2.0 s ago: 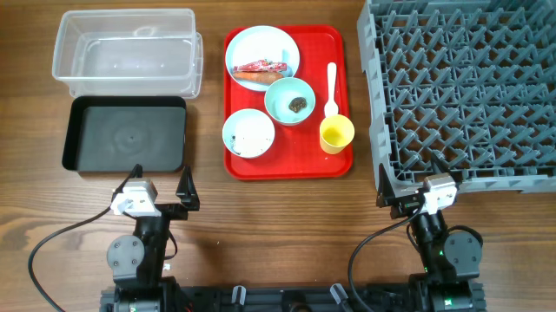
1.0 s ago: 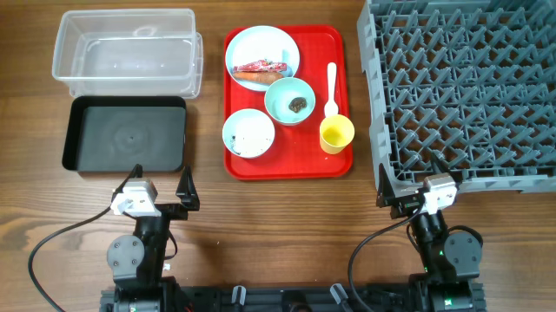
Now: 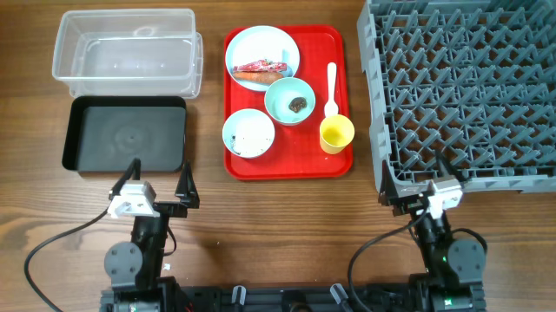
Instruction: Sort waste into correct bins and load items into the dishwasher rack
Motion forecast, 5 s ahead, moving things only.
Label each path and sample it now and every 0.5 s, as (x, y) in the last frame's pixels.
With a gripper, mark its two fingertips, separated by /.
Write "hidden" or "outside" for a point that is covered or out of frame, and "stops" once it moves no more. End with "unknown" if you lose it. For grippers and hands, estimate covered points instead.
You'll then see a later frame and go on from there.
robot's left gripper: (138, 159)/(185, 160) (125, 146)/(177, 151) (116, 86)/(170, 88) (149, 43)/(198, 41) (175, 10)/(221, 8) (240, 9)/(281, 12) (254, 42)/(288, 41) (256, 59)/(285, 58) (271, 58)/(271, 58) (258, 25)/(258, 25) (169, 27)/(170, 27)
robot's right gripper: (386, 160)/(436, 149) (400, 153)/(457, 142) (398, 123)/(460, 100) (385, 88)/(437, 66) (373, 83)/(420, 71) (373, 89)/(418, 79) stops

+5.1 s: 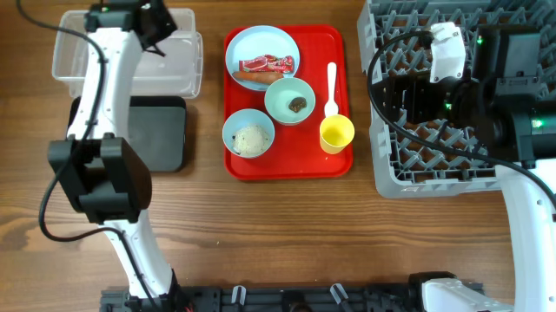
red candy wrapper: (266, 64) (266, 64) (266, 64) (267, 64) (266, 59) (264, 51) (260, 47) (259, 46) (259, 46) (260, 47) hidden
robot's left gripper: (155, 31)/(163, 26) (157, 37)/(193, 20) (255, 39)/(291, 52) (251, 56)/(283, 64) (265, 63)/(266, 63) (263, 58)/(263, 58) (218, 20)/(218, 20) (239, 33)/(273, 33) (243, 51)/(275, 53) (259, 55)/(259, 55) (239, 24)/(239, 24)

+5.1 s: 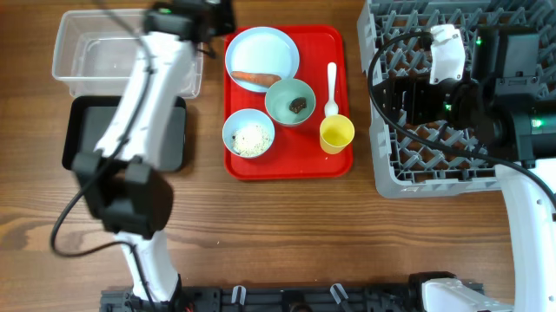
light blue bowl: (248, 133) (248, 133) (248, 133) (248, 133) (248, 133) (248, 133) (248, 133) (248, 132) (246, 132) (226, 131) (178, 121)
white rice: (251, 140) (251, 140) (251, 140) (251, 140) (251, 140) (251, 140) (251, 140) (249, 138) (248, 139) (228, 136) (177, 126)
robot's left gripper: (214, 17)/(214, 17) (147, 61)/(179, 42) (162, 51)/(199, 32) (194, 108)/(232, 102) (236, 119)/(272, 129) (256, 133)/(278, 145) (263, 140)/(274, 146) (269, 144)/(269, 145) (268, 144)/(268, 144) (262, 133)/(262, 133) (194, 109)/(194, 109)

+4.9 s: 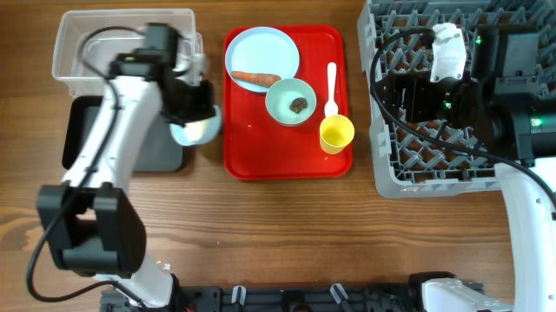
light blue bowl: (195, 122) (129, 119) (114, 111) (114, 102) (126, 98) (154, 97) (181, 97) (225, 118) (268, 143) stops
white rice: (196, 127) (125, 126) (105, 138) (114, 144) (120, 142) stops
robot's left gripper: (213, 113)/(213, 113) (137, 104)/(137, 104) (112, 101)/(112, 101) (106, 88)/(106, 88) (97, 83)/(97, 83) (98, 81)/(98, 81) (155, 79)/(155, 79) (267, 121)/(267, 121) (291, 152)/(291, 152) (275, 142)/(293, 151) (274, 67)/(310, 83)

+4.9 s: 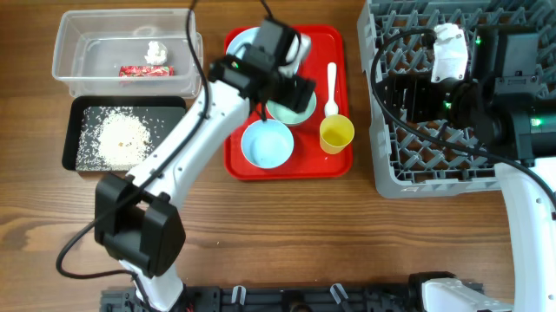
mint green bowl: (291, 101) (291, 101) (290, 101) (286, 99) (284, 97) (258, 82) (173, 107) (136, 122) (112, 121) (114, 122) (175, 93)
brown food scrap: hidden hidden hidden hidden hidden hidden (166, 112) (141, 127) hidden (98, 156) hidden
robot's left gripper: (273, 77)/(309, 93) (309, 89)/(330, 104) (310, 89)/(323, 96) (312, 100)/(320, 103) (316, 99)/(316, 99) (300, 68)/(300, 68) (178, 89)/(178, 89) (146, 113)/(146, 113) (102, 103)/(102, 103) (104, 107)/(104, 107) (168, 78)/(168, 78)

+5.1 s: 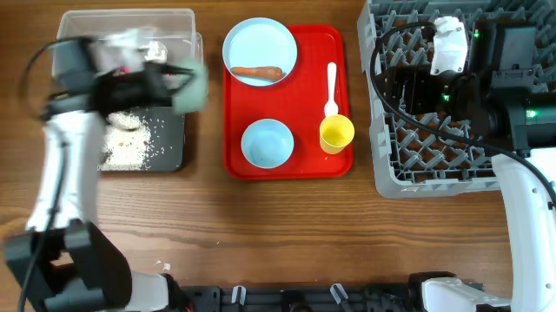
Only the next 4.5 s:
mint green bowl: (188, 87) (237, 103) (247, 106) stops
yellow cup: (336, 133) (336, 133) (336, 133) (336, 133) (336, 133) (337, 133) (325, 116) (303, 90) (283, 75) (281, 71)
robot's left gripper: (202, 75)/(202, 75) (270, 107)/(270, 107) (260, 104)/(273, 107) (298, 104)/(320, 111) (314, 116)/(335, 123) (325, 123)/(328, 123) (325, 125)/(325, 125) (279, 84)/(279, 84) (273, 78)/(273, 78) (273, 70)/(273, 70)
robot's right gripper: (375, 81)/(422, 76) (375, 81)/(422, 77) (375, 81)/(421, 77) (375, 78)/(422, 73) (375, 82)/(421, 77) (375, 82)/(421, 77) (375, 82)/(421, 77) (360, 54)/(401, 46) (326, 51)/(342, 41) (288, 75)/(303, 61)

